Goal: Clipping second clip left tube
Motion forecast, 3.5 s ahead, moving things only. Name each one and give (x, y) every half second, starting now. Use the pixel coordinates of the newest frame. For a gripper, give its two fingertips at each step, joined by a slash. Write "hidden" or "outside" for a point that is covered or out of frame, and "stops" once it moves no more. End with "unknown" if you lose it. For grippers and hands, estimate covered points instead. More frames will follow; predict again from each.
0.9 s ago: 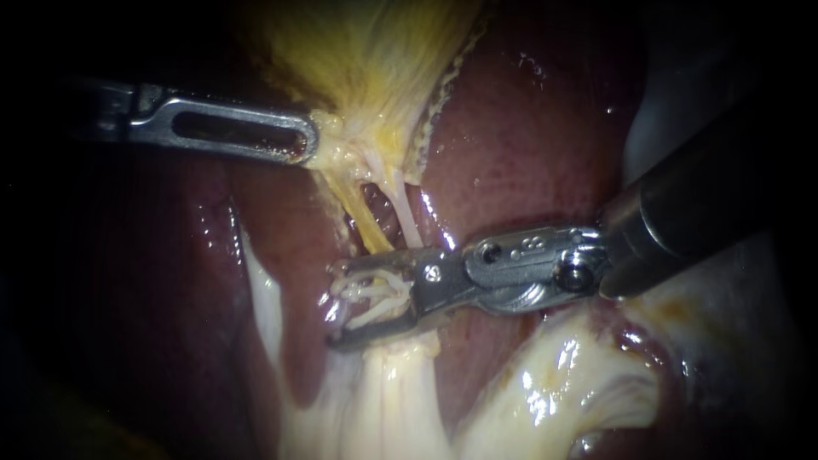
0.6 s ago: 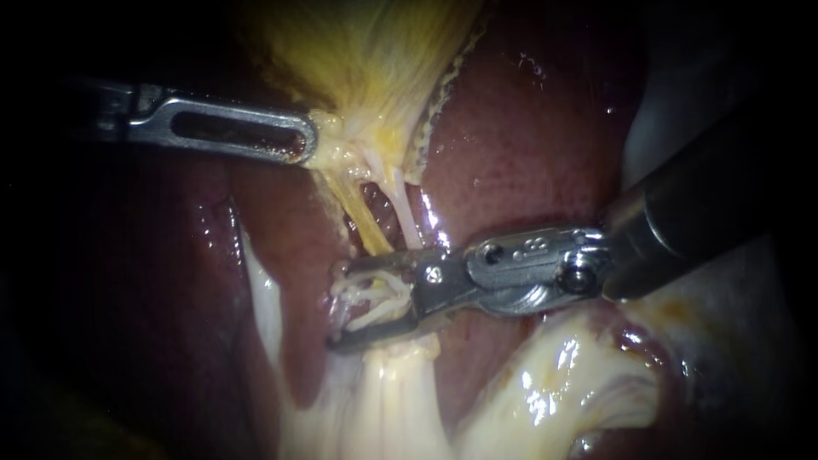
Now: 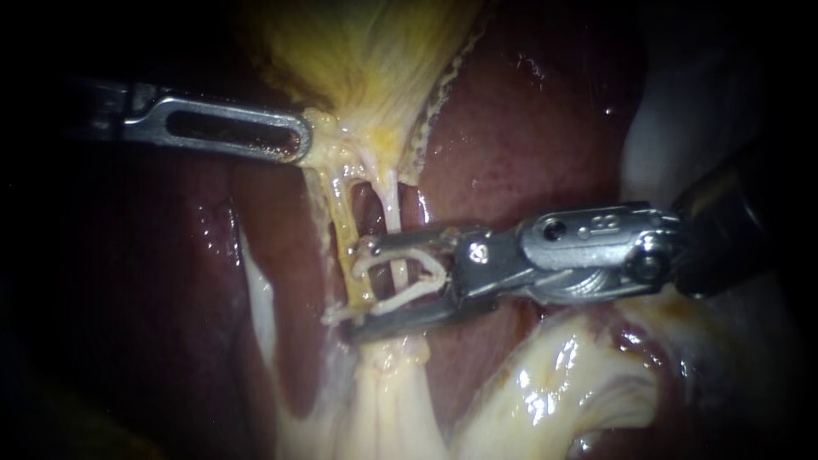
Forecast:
white surgical clip: (401, 279) (415, 270) (412, 272) (399, 270) (366, 295) (357, 300) (348, 305) (343, 308)
right gripper: (357, 247)/(345, 335) (377, 240)/(366, 322) (380, 244)/(366, 317) (367, 239)/(351, 309) (323, 276)/(321, 344) (314, 287)/(310, 339) (305, 298)/(300, 334) (299, 304)/(294, 331)

